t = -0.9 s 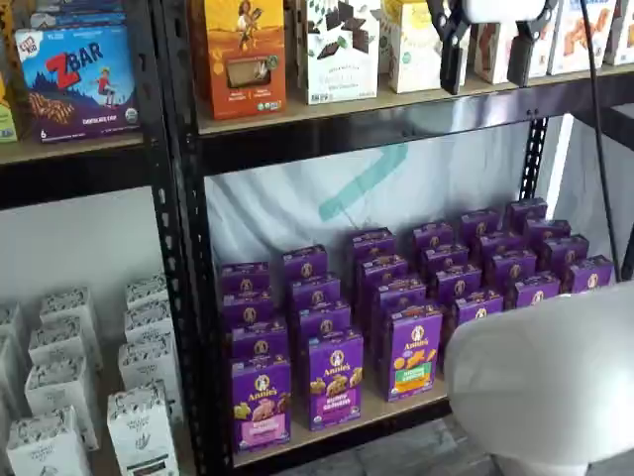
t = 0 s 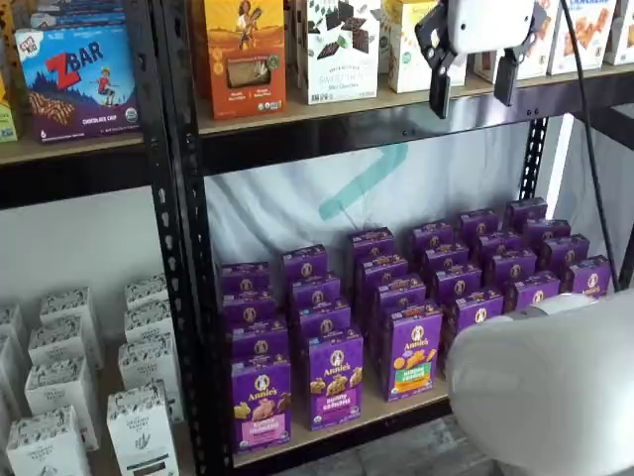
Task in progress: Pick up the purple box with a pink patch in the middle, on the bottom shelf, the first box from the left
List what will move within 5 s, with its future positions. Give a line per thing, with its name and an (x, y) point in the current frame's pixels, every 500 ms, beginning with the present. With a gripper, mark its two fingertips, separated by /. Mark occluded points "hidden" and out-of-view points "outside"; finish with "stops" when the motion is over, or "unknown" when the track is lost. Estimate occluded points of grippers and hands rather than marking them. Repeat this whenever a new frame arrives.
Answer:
white gripper with black fingers: (441, 118)/(505, 105) (420, 158)/(482, 146) (402, 208)/(462, 199) (385, 266)/(441, 255) (369, 318)/(423, 306) (356, 360)/(409, 346) (344, 390)/(396, 374) (332, 409)/(384, 391) (315, 415)/(367, 397) (305, 404)/(354, 388) (297, 389)/(341, 375)

